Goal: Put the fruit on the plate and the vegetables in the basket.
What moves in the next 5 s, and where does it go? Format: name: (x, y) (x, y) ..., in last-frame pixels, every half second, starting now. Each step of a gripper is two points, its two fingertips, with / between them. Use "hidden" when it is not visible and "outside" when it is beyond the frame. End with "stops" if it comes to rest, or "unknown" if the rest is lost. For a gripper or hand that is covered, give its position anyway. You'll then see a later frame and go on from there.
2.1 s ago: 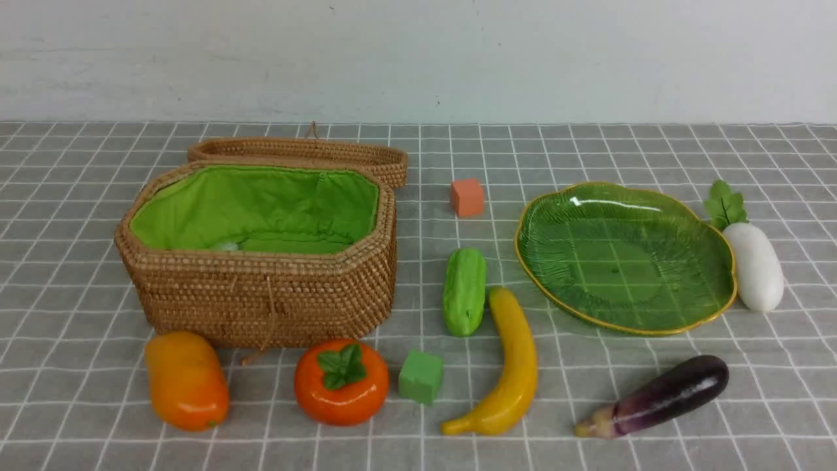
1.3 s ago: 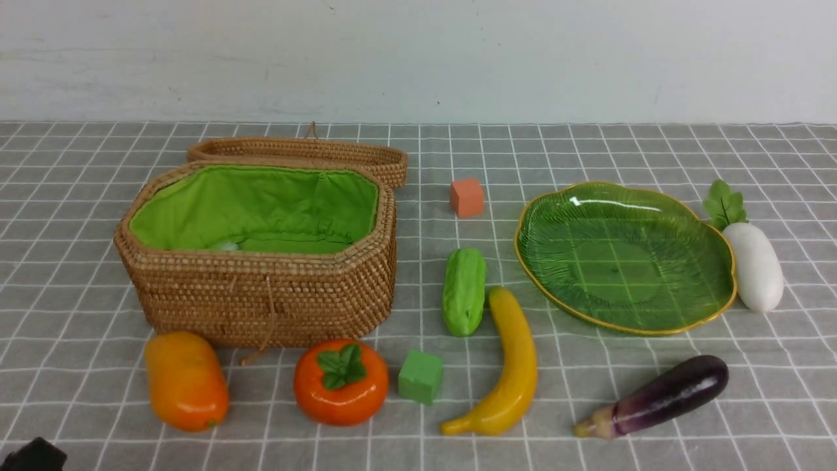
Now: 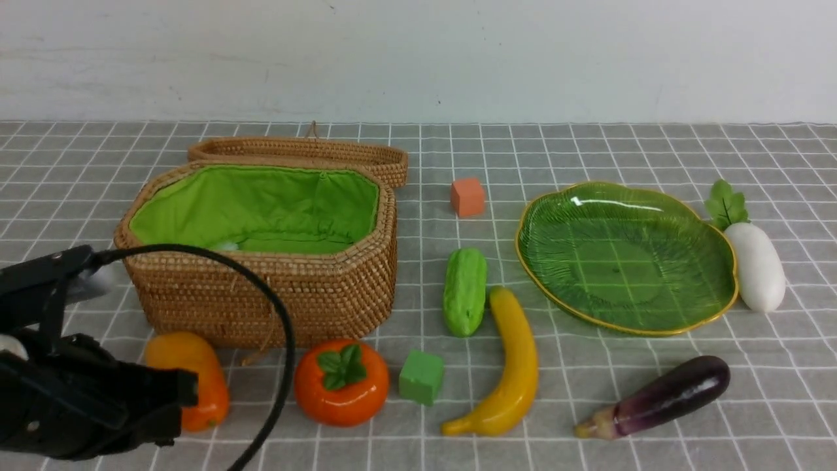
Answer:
orange mango: (187, 379) (187, 379) (177, 387) (135, 398) (351, 275) (547, 259) (621, 273) (626, 287) stops
red-orange persimmon: (341, 382) (341, 382) (341, 382) (341, 382) (341, 382) (341, 382) (341, 382) (341, 382) (341, 382) (339, 383) (331, 369)
robot's left gripper: (171, 427)/(171, 427) (137, 387)/(166, 382) (139, 390)/(212, 375) (100, 397)/(172, 382) (290, 285)/(355, 293) (600, 231)/(656, 257) (591, 263)/(637, 294) (545, 178)/(598, 207) (347, 413)/(350, 416) (336, 367)/(382, 411) (329, 353)/(374, 397)

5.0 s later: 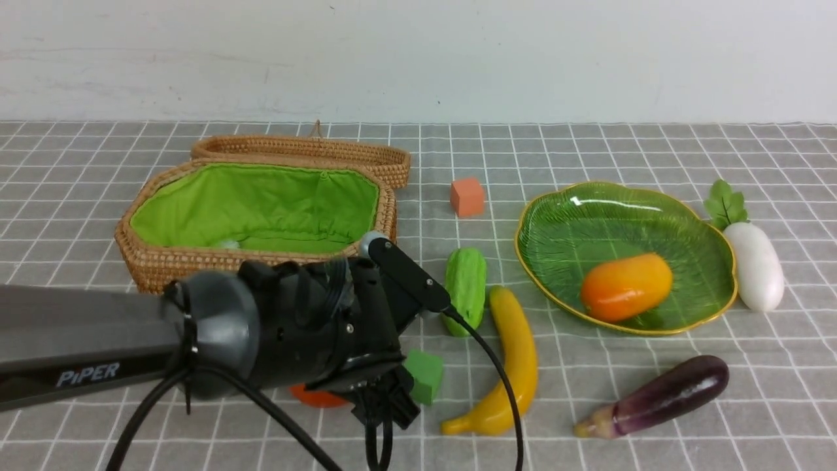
orange mango: (626, 287) (626, 287) (632, 288) (644, 291) (649, 294) stops
red-orange persimmon: (331, 369) (390, 344) (514, 291) (588, 255) (614, 249) (624, 250) stops
green cucumber: (464, 290) (464, 290) hidden (464, 290) (464, 290) (464, 291) (445, 229) (345, 153) (235, 179) hidden hidden
robot's left gripper: (329, 353)/(374, 397) (329, 373)/(372, 409) (542, 233)/(590, 262) (573, 225)/(629, 254) (491, 240)/(536, 260) (447, 270)/(489, 287) (455, 259)/(493, 278) (265, 140)/(291, 183) (227, 152)/(263, 210) (279, 130)/(279, 131) (89, 393)/(89, 393)
robot's right gripper: outside outside outside outside outside outside outside outside outside (700, 345)/(716, 341) (517, 362)/(560, 359)

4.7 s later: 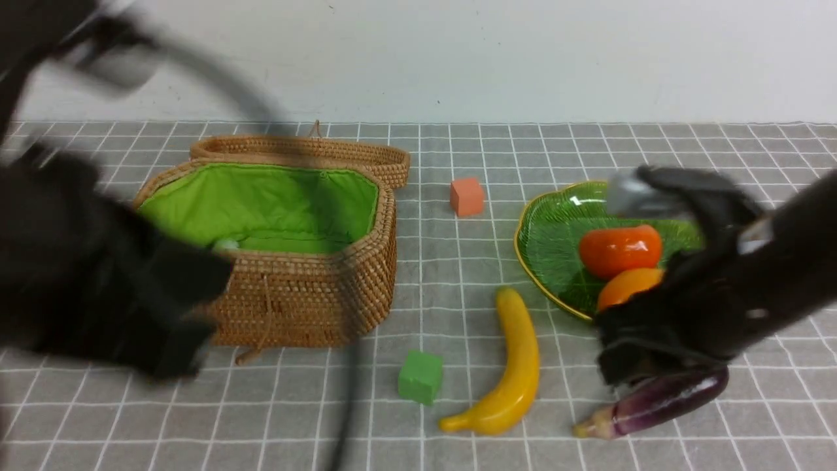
yellow banana: (513, 370) (513, 370) (594, 320) (676, 270) (712, 242) (681, 247) (664, 249) stops
purple eggplant: (659, 396) (659, 396) (659, 396) (659, 396) (659, 396) (659, 396) (659, 396) (662, 397) (651, 383) (362, 144) (326, 224)
robot's left gripper: (218, 262)/(218, 262) (75, 412)/(76, 412) (78, 419)/(78, 419) (82, 412)/(82, 412) (81, 424)/(81, 424) (81, 424)/(81, 424) (83, 425)/(83, 425) (104, 390)/(104, 390) (111, 402)/(112, 402) (23, 327)/(23, 327) outside
robot's right gripper: (604, 369)/(622, 367) (503, 357)/(551, 353) (505, 362)/(535, 360) (685, 220)/(713, 212) (690, 251)/(712, 240) (680, 229)/(725, 210) (661, 353)/(673, 318) (641, 420)/(635, 364) (646, 449)/(643, 416) (337, 172)/(358, 140) (227, 189)/(271, 138)

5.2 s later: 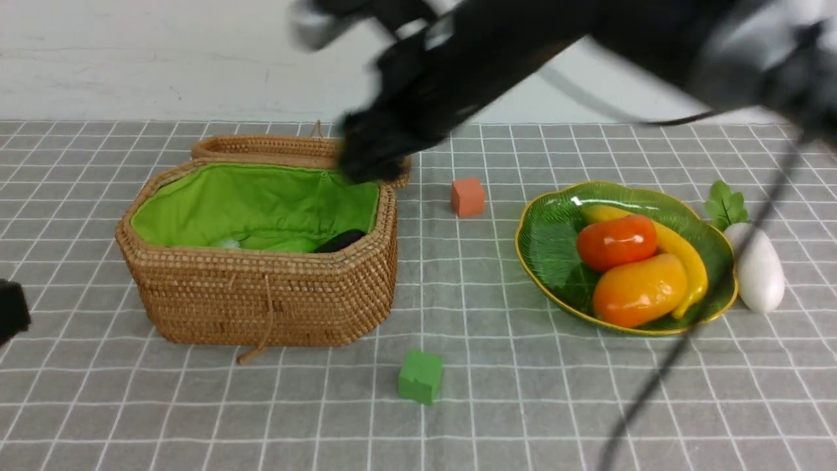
white radish with green leaves: (748, 253) (748, 253) (748, 253) (758, 253) (762, 253) (697, 123) (318, 85) (255, 221) (262, 255) stops
robot's left gripper: (15, 299)/(15, 299) (95, 370)/(95, 370) (96, 380)/(96, 380) (96, 384)/(96, 384) (95, 384)/(95, 384) (72, 349)/(72, 349) outside outside outside (15, 434)/(15, 434) (12, 453)/(12, 453)
robot's right gripper: (349, 172)/(390, 134) (756, 187)/(791, 186) (760, 256)/(818, 269) (743, 267)/(796, 281) (740, 282)/(785, 290) (745, 198)/(795, 208) (268, 136)/(308, 102) (284, 182)/(329, 146) (610, 156)/(610, 156) outside outside

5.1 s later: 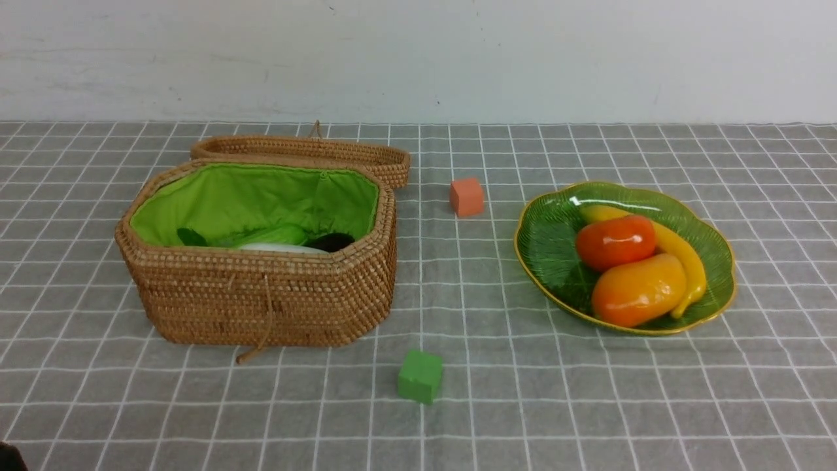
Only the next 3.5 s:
robot's left gripper: (9, 459)/(10, 460) (6, 462)/(9, 463) (5, 461)/(10, 464) (0, 457)/(6, 459) outside outside stops

